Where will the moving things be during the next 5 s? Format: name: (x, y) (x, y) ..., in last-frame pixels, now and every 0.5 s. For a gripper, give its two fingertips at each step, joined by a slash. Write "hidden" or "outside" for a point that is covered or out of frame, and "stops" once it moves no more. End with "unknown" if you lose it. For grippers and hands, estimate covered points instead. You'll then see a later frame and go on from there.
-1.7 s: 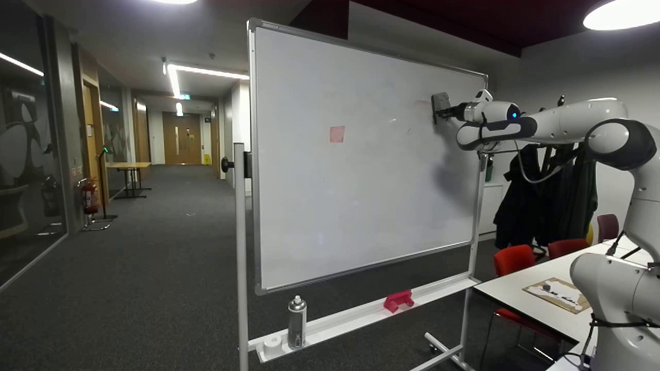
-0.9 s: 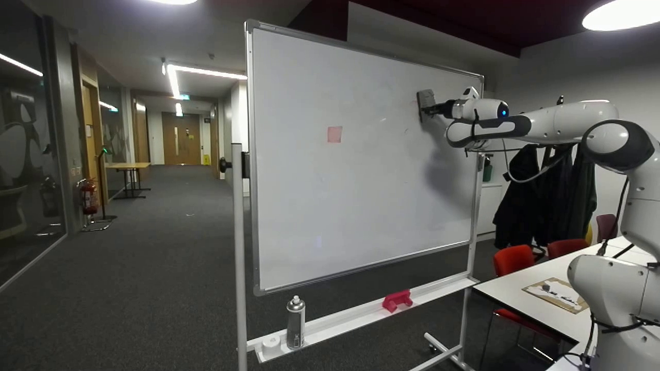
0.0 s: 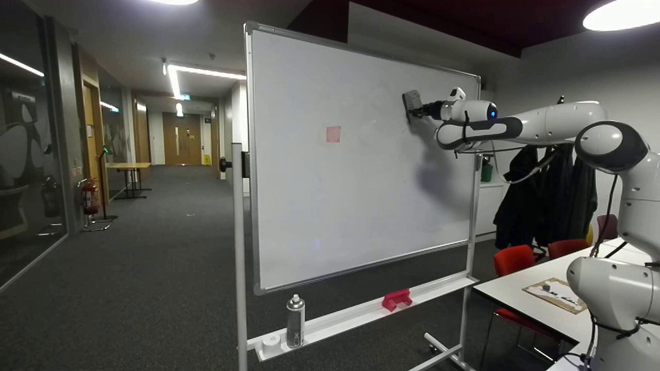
grey whiteboard eraser: (412, 106) (417, 105) (422, 103) (429, 100) (435, 99) (433, 100) (425, 107) (415, 115) (407, 125) (401, 133) (394, 141)
gripper: (418, 107)/(409, 111) (420, 106)/(412, 110) (427, 104)/(418, 106) (433, 102)/(425, 103) (441, 100)/(432, 101) (439, 101)/(430, 103) (430, 108)/(422, 112) (420, 116)/(412, 121) (411, 125)/(404, 131) (407, 133)/(400, 139) (401, 141)/(393, 147)

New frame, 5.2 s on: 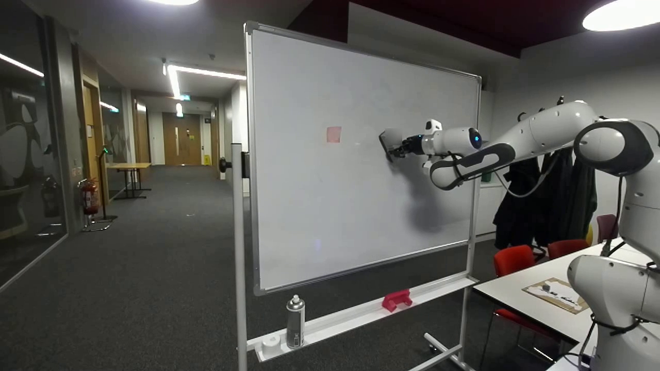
grey whiteboard eraser: (392, 144) (390, 146) (390, 146) (390, 146) (390, 146) (389, 141) (384, 135) (376, 132) (367, 130) (361, 131) (352, 136)
gripper: (396, 145)/(389, 152) (394, 146)/(387, 153) (394, 146)/(387, 153) (394, 146)/(387, 153) (394, 146)/(387, 153) (394, 144)/(387, 151) (390, 130)/(383, 138) (373, 127)/(367, 136) (369, 125)/(364, 135) (366, 128)/(361, 138) (355, 133)/(351, 145)

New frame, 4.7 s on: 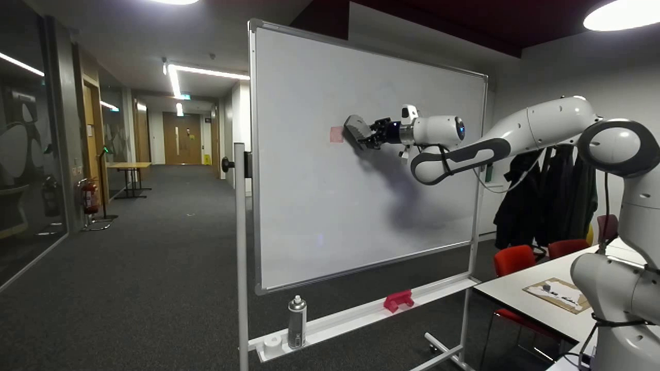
grey whiteboard eraser: (359, 132) (348, 139) (343, 139) (341, 140) (340, 141) (339, 142) (338, 138) (338, 137) (340, 126) (341, 115) (342, 107)
gripper: (363, 129)/(358, 140) (352, 136)/(347, 148) (346, 135)/(343, 148) (345, 136)/(342, 149) (344, 136)/(340, 150) (342, 136)/(340, 150) (340, 132)/(339, 146) (339, 131)/(338, 145) (341, 115)/(338, 129) (346, 97)/(343, 112) (344, 99)/(341, 114)

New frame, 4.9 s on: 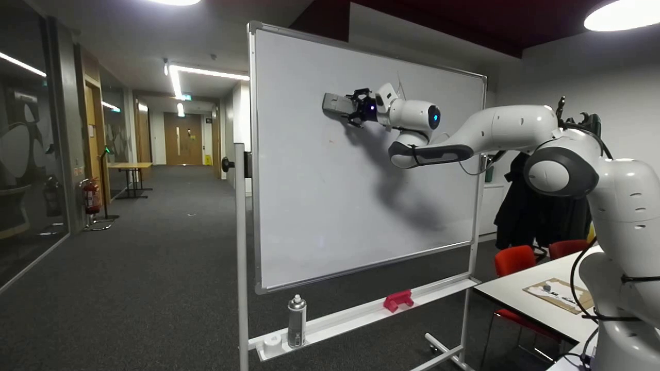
grey whiteboard eraser: (342, 106) (338, 114) (332, 130) (329, 143) (328, 158) (329, 151) (336, 144) (343, 137) (350, 141) (362, 148) (369, 155)
gripper: (345, 98)/(341, 113) (340, 105)/(337, 120) (333, 121)/(332, 136) (330, 136)/(330, 150) (329, 150)/(329, 164) (331, 144)/(329, 158) (337, 136)/(333, 149) (348, 131)/(343, 144) (355, 135)/(349, 147) (369, 145)/(361, 152) (376, 155)/(367, 159)

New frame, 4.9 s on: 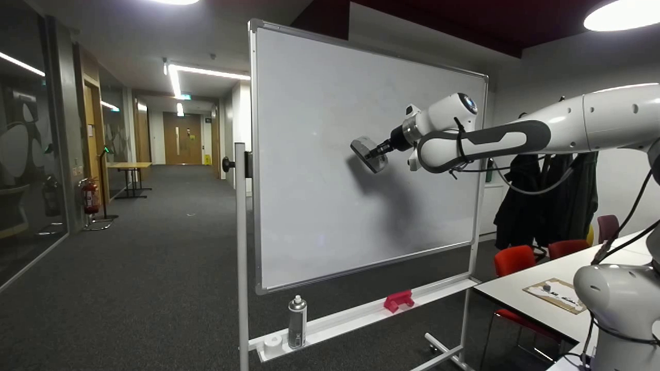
grey whiteboard eraser: (369, 155) (370, 157) (377, 165) (385, 175) (398, 187) (413, 202) (424, 212) (437, 211) (450, 215) stops
gripper: (375, 153)/(366, 157) (377, 155)/(367, 159) (377, 158)/(368, 162) (388, 174)/(378, 175) (405, 187)/(394, 185) (420, 205)/(408, 202) (429, 217)/(417, 215) (446, 211)/(435, 211) (458, 216)/(448, 217) stops

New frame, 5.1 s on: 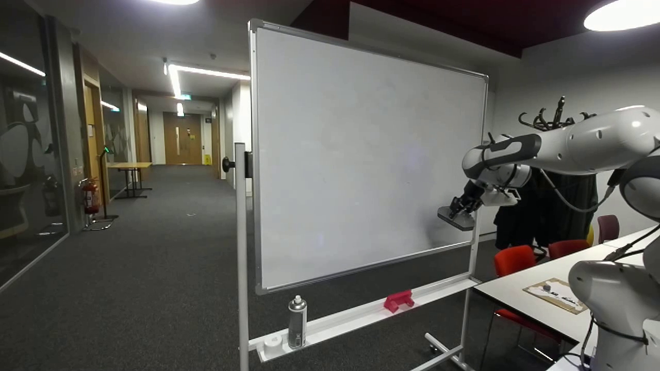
grey whiteboard eraser: (456, 217) (487, 232) (511, 245) (515, 254) (514, 256) (522, 261) (533, 267) (531, 270) (532, 274) (534, 277) (534, 279)
gripper: (462, 218)/(452, 219) (493, 230)/(481, 230) (521, 246)/(509, 247) (522, 255)/(513, 257) (520, 255)/(511, 257) (528, 257)/(520, 261) (540, 267)/(532, 272) (537, 269)/(530, 273) (537, 271)/(530, 275) (541, 274)/(534, 278) (541, 280)/(535, 284)

